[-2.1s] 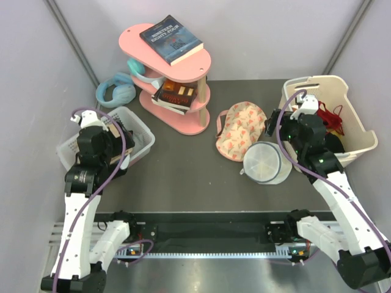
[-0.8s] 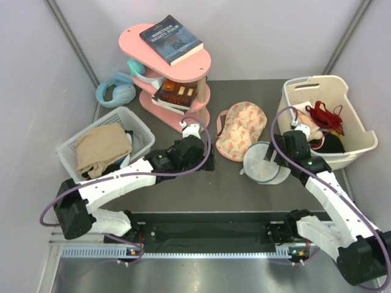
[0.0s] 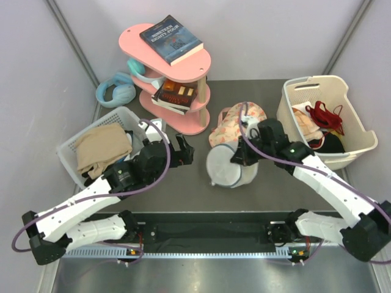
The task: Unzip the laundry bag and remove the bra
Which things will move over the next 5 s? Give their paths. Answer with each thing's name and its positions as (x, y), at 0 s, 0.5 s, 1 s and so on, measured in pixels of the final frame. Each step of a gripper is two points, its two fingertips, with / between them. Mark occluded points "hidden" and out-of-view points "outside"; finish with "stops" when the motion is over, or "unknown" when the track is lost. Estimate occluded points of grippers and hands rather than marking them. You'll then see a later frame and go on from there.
white round mesh laundry bag: (232, 165) (196, 186) (195, 186) (195, 186) (196, 183) (196, 178) (195, 168) (196, 156) (198, 152) stops
robot's left gripper: (171, 150)/(193, 148) (160, 163)/(180, 159) (162, 172)/(183, 167) (160, 177)/(179, 171) (159, 183)/(178, 176) (163, 190)/(181, 183) (179, 181)/(180, 181) (188, 156)/(188, 156) (191, 149)/(191, 149) stops
robot's right gripper: (231, 160)/(232, 160) (201, 167)/(210, 162) (209, 167)/(219, 159) (210, 187)/(216, 183) (205, 183)/(205, 183) (210, 176)/(210, 176) (209, 174)/(209, 174) (207, 145)/(218, 142) (215, 161)/(225, 155) (209, 160)/(215, 157) (206, 157)/(211, 156)

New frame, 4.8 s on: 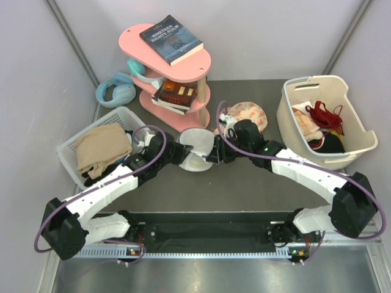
robot's right gripper: (207, 159)/(212, 157) (206, 156)/(208, 155) (206, 157)/(207, 157) (210, 153)/(211, 152) (224, 155)/(224, 155) (208, 161)/(210, 160) (203, 162)/(208, 160) (203, 159)/(208, 156) (206, 154)/(206, 154) (211, 155)/(211, 155) (209, 160)/(212, 158)

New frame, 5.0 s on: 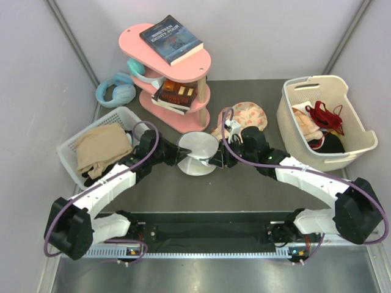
white round mesh laundry bag: (198, 153) (199, 153) (199, 152) (198, 151) (197, 149) (197, 149) (201, 150) (189, 158) (188, 163) (201, 162) (204, 161)
robot's left gripper: (190, 151)/(190, 151) (191, 150)/(191, 150) (191, 150)/(191, 150) (191, 149)/(191, 149) (191, 149)/(191, 149) (189, 147)/(189, 147) (192, 151)/(202, 140) (178, 168)/(188, 154) (181, 166)/(183, 164) (193, 147)/(206, 137) (163, 165)/(180, 153)
robot's right gripper: (210, 161)/(213, 159) (208, 162)/(212, 160) (209, 159)/(212, 158) (206, 161)/(209, 160) (207, 158)/(207, 158) (218, 152)/(218, 152) (217, 162)/(217, 162) (201, 173)/(201, 173) (196, 176)/(196, 176) (200, 172)/(200, 172) (198, 172)/(198, 172)

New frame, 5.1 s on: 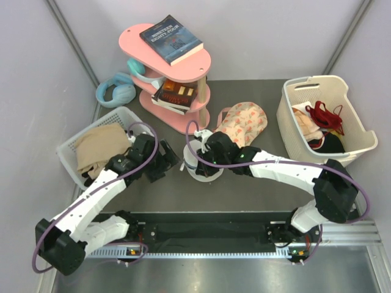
robot's left gripper: (165, 174)/(181, 161) (177, 171)/(186, 158) (186, 163)/(189, 159) (189, 160)/(189, 160) (188, 160)/(188, 160) (183, 157)/(183, 157) (181, 155)/(189, 145) (175, 169)/(183, 158) (180, 167)/(183, 161) (183, 165)/(183, 165) (183, 165)/(183, 165)
robot's right gripper: (196, 172)/(196, 172) (193, 172)/(193, 172) (193, 173)/(193, 173) (193, 173)/(193, 173) (200, 173)/(200, 173) (211, 170)/(211, 170) (207, 170)/(207, 170) (198, 175)/(198, 175) (192, 177)/(192, 177) (193, 178)/(193, 178) (201, 175)/(201, 175)

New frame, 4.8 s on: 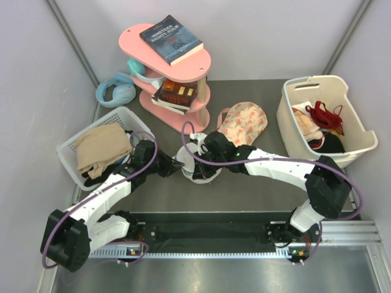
robot's left gripper: (183, 165)/(183, 165) (183, 164)/(183, 164) (191, 149)/(191, 149) (179, 155)/(193, 146) (172, 176)/(184, 165) (182, 169)/(186, 165) (184, 167)/(184, 167) (184, 166)/(184, 166) (190, 153)/(190, 152) (179, 154)/(193, 146) (172, 169)/(183, 157)
robot's right gripper: (194, 177)/(194, 177) (209, 170)/(209, 170) (210, 171)/(210, 171) (201, 173)/(201, 173) (198, 175)/(198, 175) (193, 179)/(193, 179) (194, 180)/(194, 180) (207, 176)/(207, 176) (208, 175)/(208, 175) (202, 176)/(202, 176) (198, 176)/(198, 176)

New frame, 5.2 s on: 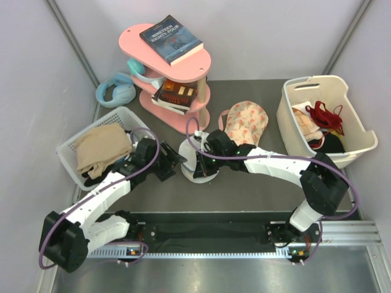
robot's left gripper: (175, 172)/(186, 160) (185, 163)/(185, 163) (183, 161)/(183, 161) (184, 157)/(184, 157) (185, 149)/(196, 142) (175, 165)/(187, 157) (187, 162)/(188, 161) (186, 160)/(186, 160) (184, 158)/(184, 158) (184, 158)/(184, 158) (178, 166)/(190, 158)
robot's right gripper: (194, 176)/(194, 176) (193, 177)/(193, 177) (201, 174)/(201, 174) (212, 169)/(212, 169) (208, 170)/(208, 170) (196, 173)/(196, 173) (191, 177)/(191, 177) (199, 174)/(199, 174) (217, 164)/(217, 164) (219, 157)/(219, 157) (219, 152)/(228, 149)

